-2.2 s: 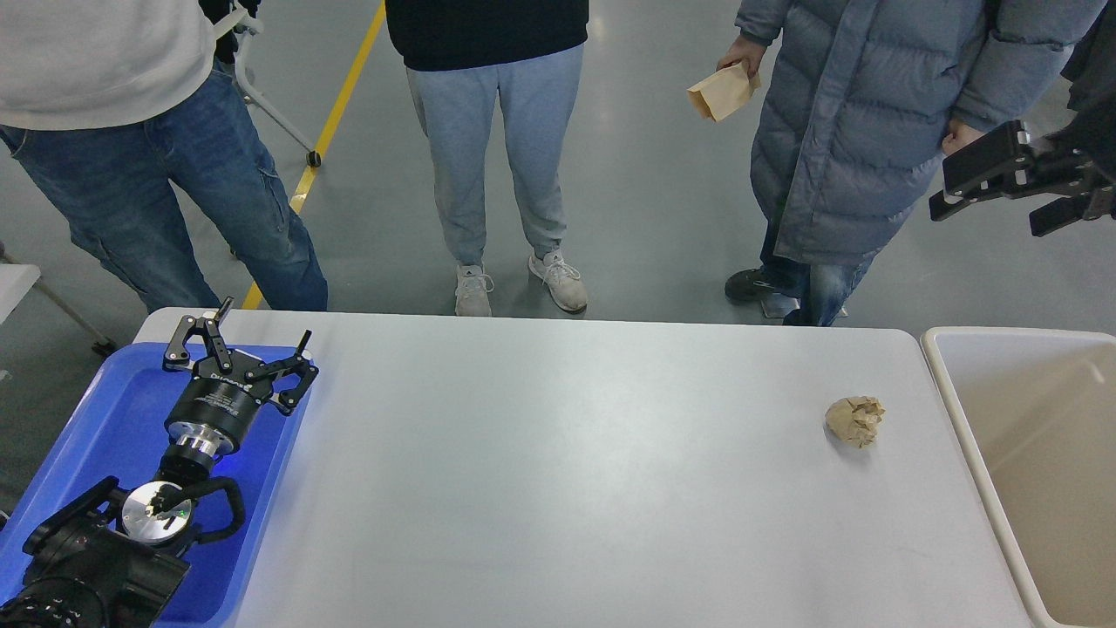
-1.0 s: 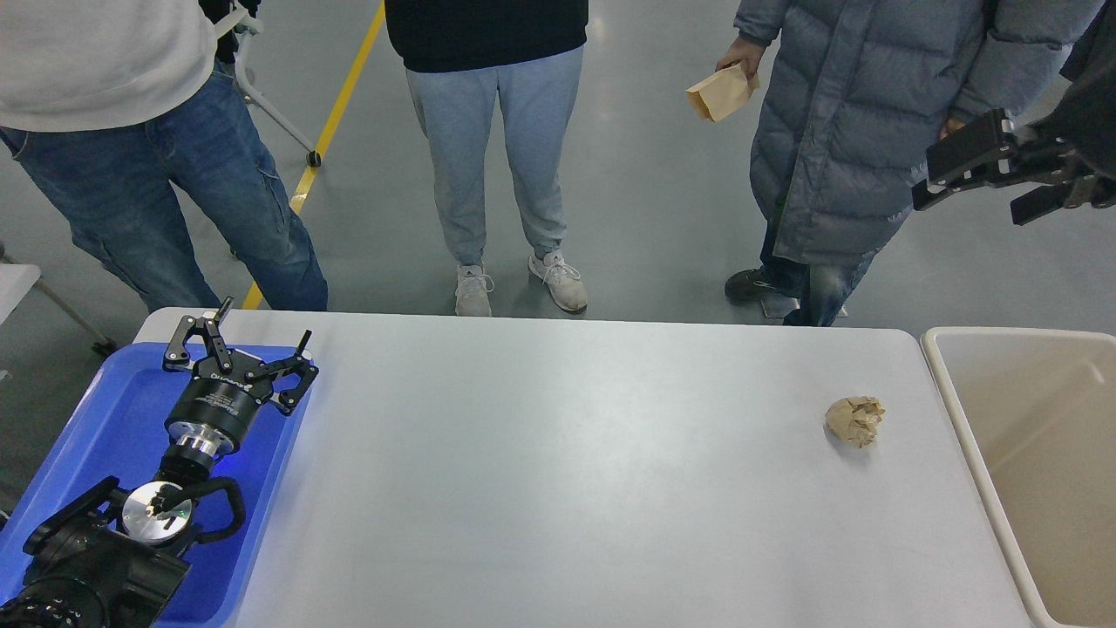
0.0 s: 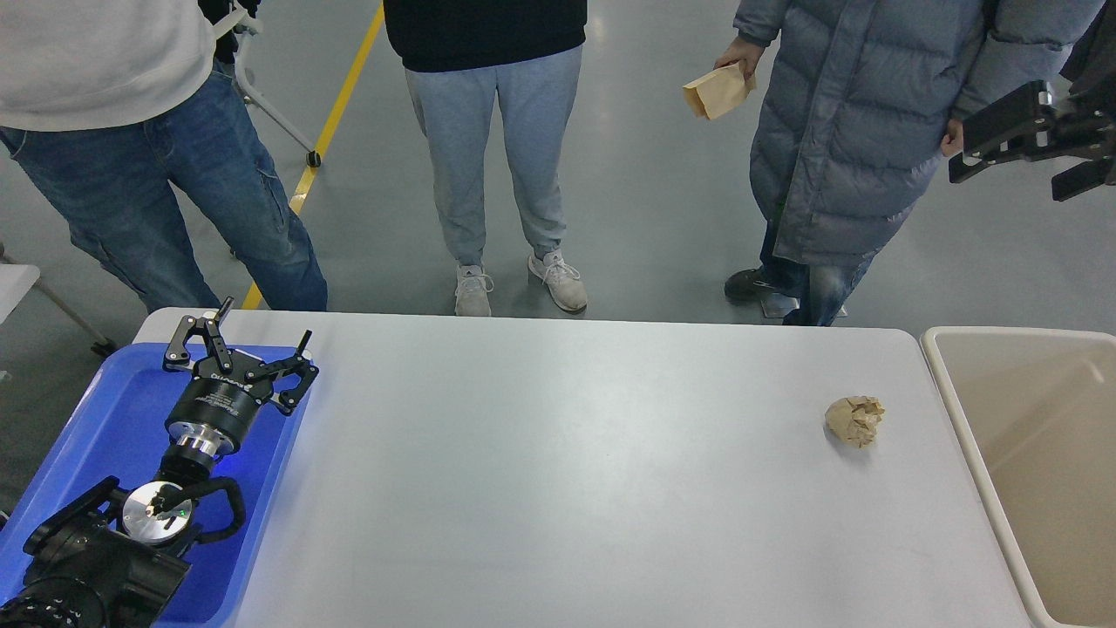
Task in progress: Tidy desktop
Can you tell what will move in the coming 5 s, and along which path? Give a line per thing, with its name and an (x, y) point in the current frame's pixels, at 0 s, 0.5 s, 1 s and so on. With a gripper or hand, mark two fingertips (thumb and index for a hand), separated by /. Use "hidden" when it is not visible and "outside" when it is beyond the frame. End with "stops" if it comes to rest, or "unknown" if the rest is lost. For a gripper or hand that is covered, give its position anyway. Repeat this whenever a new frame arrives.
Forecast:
hand on the right: (943, 141)/(945, 153) (941, 141)/(942, 152) (939, 140)/(941, 151) (938, 140)/(940, 150) (938, 140)/(940, 150) (942, 140)/(944, 152) (947, 140)/(951, 152) (953, 139)/(956, 152) (959, 137)/(964, 149) stops
robot's right gripper: (937, 150)/(1026, 169) (923, 196)/(1010, 209) (889, 270)/(967, 283) (862, 334)/(934, 346) (848, 367)/(917, 379) (833, 394)/(899, 404) (831, 397)/(896, 407) (829, 400)/(892, 411) (816, 403)/(877, 414) (840, 409)/(848, 410) (844, 414)/(844, 414)

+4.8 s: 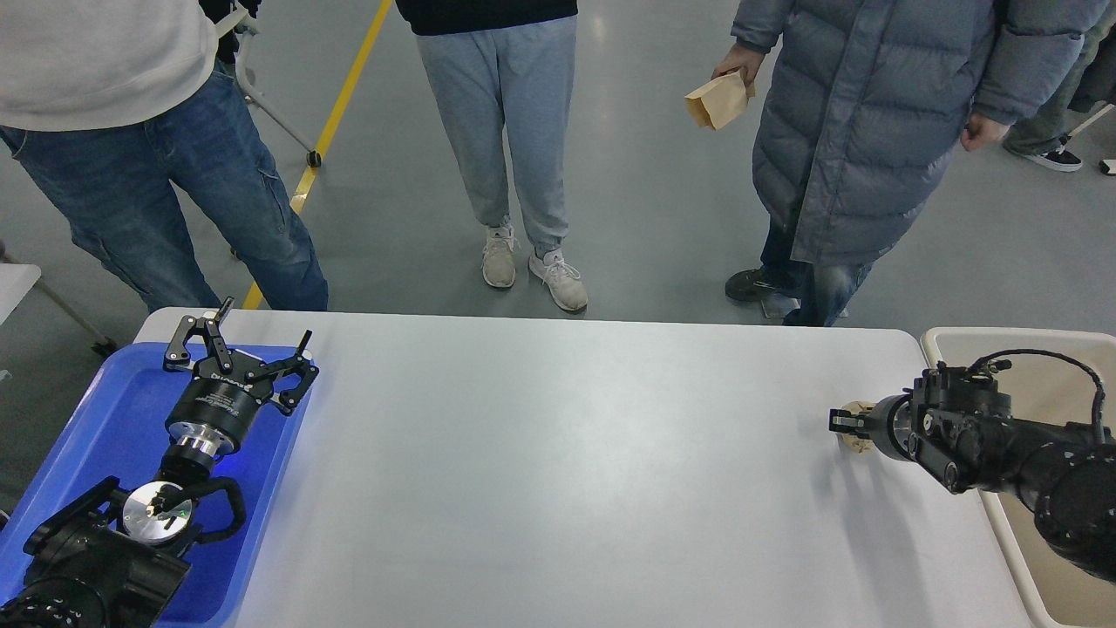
crumpled brown paper ball: (861, 426) (869, 418) (934, 355) (984, 300) (1019, 233) (1052, 166) (1064, 141) hidden hidden hidden (1111, 461)
robot's right gripper: (846, 413)/(846, 413) (851, 399)/(851, 399) (921, 334)/(921, 334) (967, 277)/(967, 277) (1003, 197)/(1003, 197) (1026, 119)/(1026, 119) (1111, 146)/(1111, 146) outside outside outside (1082, 430)/outside

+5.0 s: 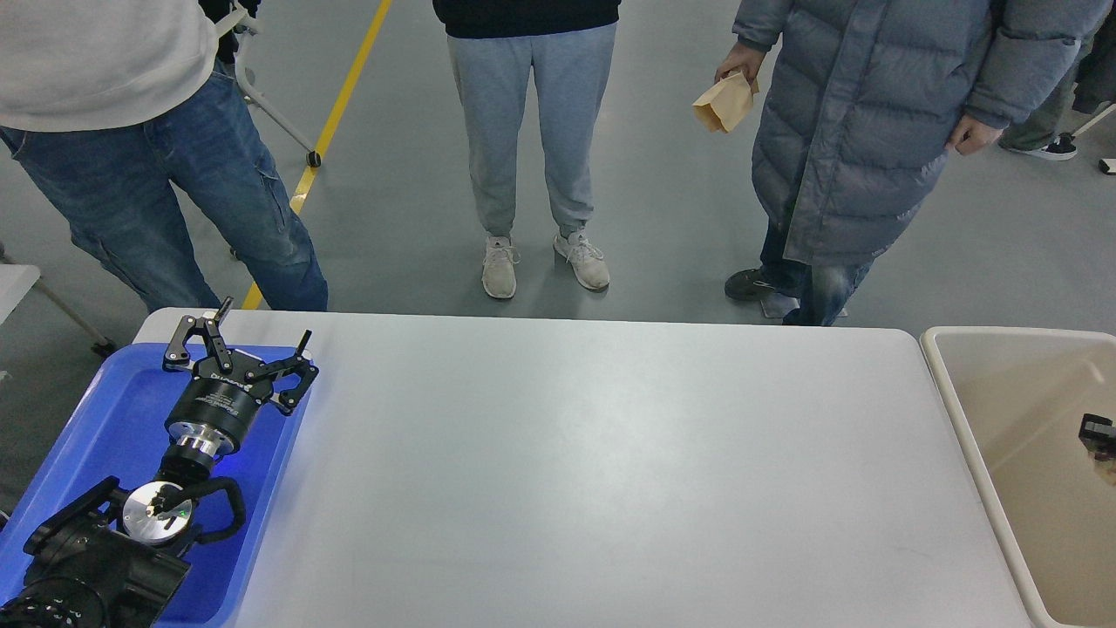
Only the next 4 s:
robot's right gripper: (1084, 431)/outside (1066, 412)/outside (1077, 363)/outside (1077, 221)/outside (1040, 82)/(1069, 145) outside/(1085, 35) outside/(1060, 1) (994, 53)/(919, 119) (958, 198)/(884, 240)

